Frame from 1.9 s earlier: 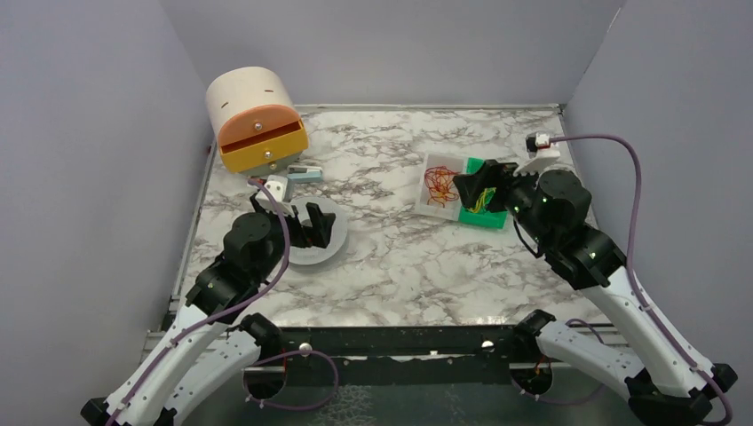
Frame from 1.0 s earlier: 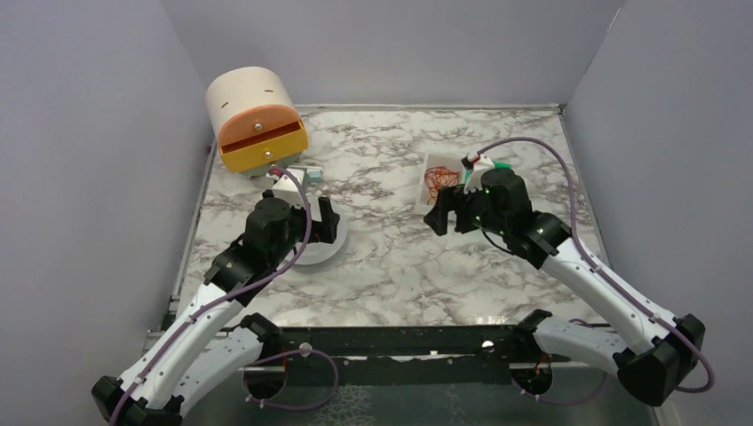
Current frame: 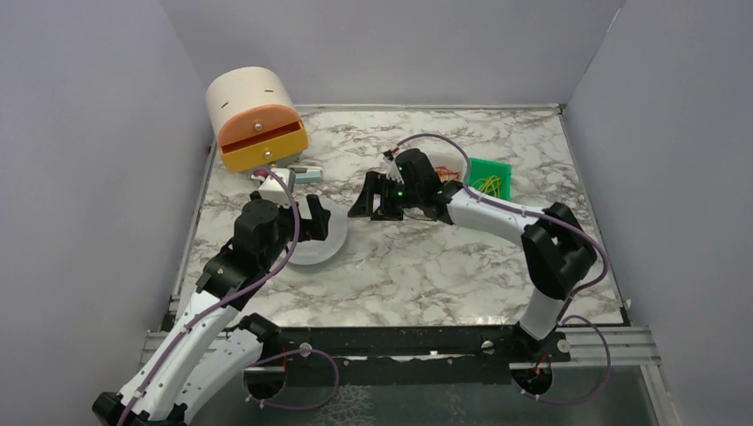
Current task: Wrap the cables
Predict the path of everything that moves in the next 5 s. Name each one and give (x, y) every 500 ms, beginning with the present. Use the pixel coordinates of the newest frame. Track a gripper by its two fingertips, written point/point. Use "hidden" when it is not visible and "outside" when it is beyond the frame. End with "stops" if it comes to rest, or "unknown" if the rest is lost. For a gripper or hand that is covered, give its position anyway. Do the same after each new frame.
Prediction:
white cable spool: (312, 233) (312, 233) (312, 233) (313, 228) (327, 213) (355, 196) (379, 187) (392, 190) (397, 196) (399, 202) (399, 204)
robot's right gripper: (348, 216)/(368, 218) (336, 217)/(352, 223) (328, 227)/(338, 231) (327, 220)/(327, 220) (339, 209)/(339, 209) (364, 197)/(364, 197) (383, 190)/(383, 190) (387, 191)/(387, 191) (387, 199)/(387, 199) (383, 201)/(388, 200) (377, 201)/(389, 199)

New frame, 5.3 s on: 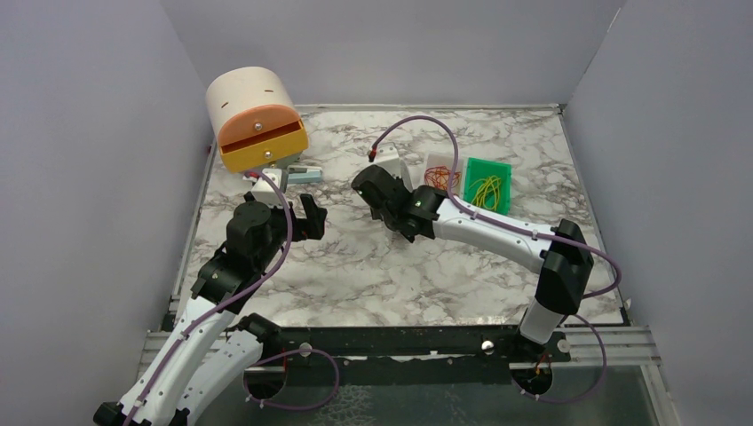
thin red cable: (441, 185) (441, 185) (441, 185) (441, 185) (441, 185) (441, 185) (441, 185) (441, 185) (442, 183) (446, 170) (465, 143)
robot's left gripper: (289, 206)/(324, 208) (289, 206)/(324, 207) (292, 207)/(327, 209) (308, 211)/(340, 216) (334, 219)/(362, 229) (347, 227)/(374, 239) (357, 236)/(383, 248) stops
robot's right gripper: (376, 202)/(388, 199) (376, 199)/(389, 196) (381, 190)/(397, 187) (423, 190)/(440, 188) (445, 196)/(461, 196) (439, 196)/(455, 196) (431, 180)/(448, 181) (435, 177)/(447, 177) (440, 169)/(440, 169) (450, 131)/(450, 131) (462, 100)/(462, 100)

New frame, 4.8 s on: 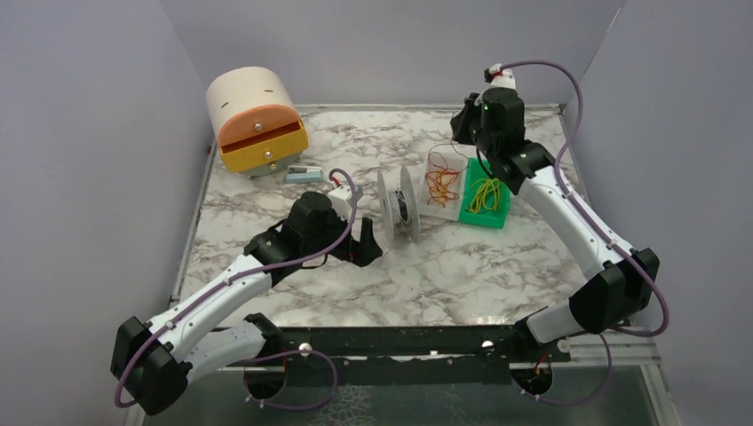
thin red cable: (448, 162) (485, 121) (527, 73) (529, 148) (480, 236) (454, 266) (449, 289) (447, 293) (445, 293) (444, 291) (434, 293)
robot's left gripper: (357, 238)/(383, 251) (356, 236)/(382, 249) (355, 235)/(381, 248) (358, 233)/(382, 248) (374, 230)/(386, 257) (386, 236)/(392, 263) (404, 243)/(406, 265) (413, 250)/(414, 268) (419, 262)/(419, 265) (414, 262)/(414, 262) (387, 229)/(387, 229)
robot's right gripper: (454, 120)/(454, 120) (490, 58)/(490, 58) (550, 18)/(550, 18) (554, 80)/(554, 80) (505, 192)/(505, 192) (497, 262)/(497, 262) (485, 270)/(485, 270) (484, 273)/(484, 273) (478, 270)/(478, 270) (472, 274)/(468, 259) (464, 277)/(460, 241)

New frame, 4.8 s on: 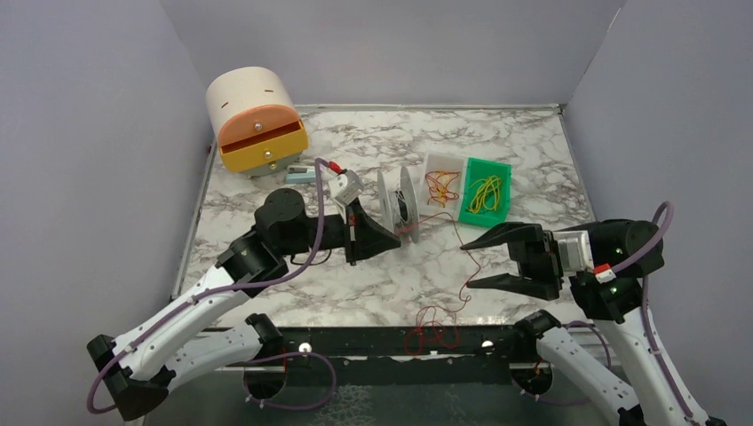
thin red cable: (444, 291) (419, 295) (415, 295) (411, 294) (407, 293) (409, 294) (407, 294) (407, 294) (407, 293) (407, 291) (411, 286)
robot's left gripper: (401, 241)/(401, 241) (369, 222)/(369, 222) (368, 225)/(368, 225) (373, 230)/(373, 230) (374, 232)/(374, 232) (373, 235)/(373, 235) (374, 238)/(374, 238) (378, 237)/(378, 237) (379, 235)/(379, 235) (378, 232)/(378, 232) (366, 226)/(366, 226)
robot's right gripper: (468, 282)/(462, 250) (460, 259)/(464, 221) (443, 242)/(445, 215) (423, 244)/(419, 225) (401, 256)/(398, 243) (408, 249)/(408, 248) (415, 247)/(415, 238) (409, 261)/(408, 242) (402, 255)/(403, 237) (401, 253)/(402, 238) (422, 243)/(422, 243)

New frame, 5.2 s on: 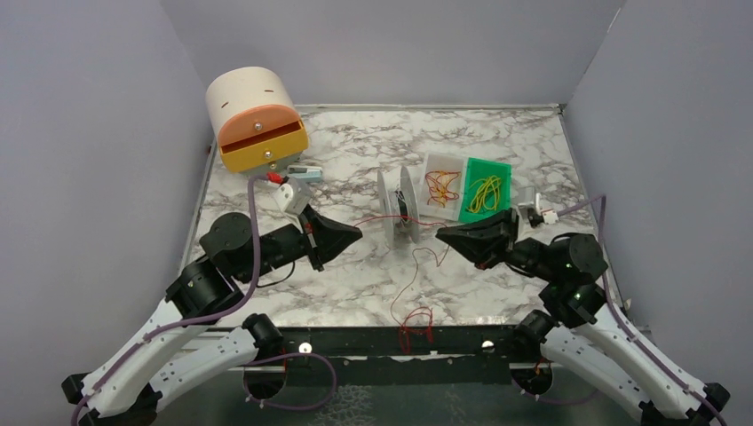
robot's left gripper: (362, 231)/(362, 231) (370, 245)/(370, 245) (360, 235)/(376, 252) (360, 229)/(381, 245) (358, 219)/(384, 232) (366, 213)/(391, 225) (372, 210)/(399, 220) (377, 206)/(405, 213) (381, 206)/(409, 210) (382, 207)/(405, 209) (383, 208)/(401, 210)
robot's right gripper: (437, 231)/(437, 231) (451, 217)/(451, 217) (455, 202)/(455, 202) (455, 190)/(455, 190) (440, 202)/(440, 202) (428, 207)/(428, 207) (427, 202)/(427, 202) (424, 199)/(424, 199) (422, 200)/(422, 200) stops

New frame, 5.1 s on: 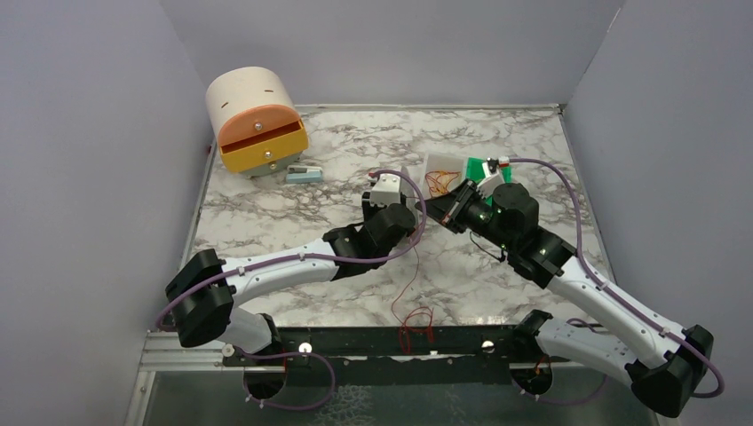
white cable spool: (395, 206) (392, 208) (385, 219) (376, 232) (368, 229) (368, 207) (361, 195) (359, 201) (360, 211) (367, 226) (369, 232)
thin red cable: (414, 274) (412, 274) (409, 275) (406, 274) (400, 275) (394, 281) (394, 272) (395, 271) (398, 266) (404, 254) (404, 258)
robot's left gripper: (384, 208)/(399, 209) (389, 211)/(391, 211) (383, 216)/(383, 216) (377, 228)/(377, 228) (364, 229)/(364, 229) (354, 199)/(354, 199) (350, 185)/(350, 185) (349, 189)/(349, 189) (348, 203)/(348, 203) (349, 219)/(349, 219) (346, 221)/(346, 221)
robot's right gripper: (418, 205)/(418, 205) (418, 205)/(418, 205) (424, 200)/(424, 200) (425, 189)/(426, 189) (427, 187)/(433, 186) (432, 184)/(445, 180) (405, 230)/(413, 217) (386, 227)/(392, 220) (409, 185)/(418, 180) (425, 170)/(425, 170) (416, 194)/(416, 194)

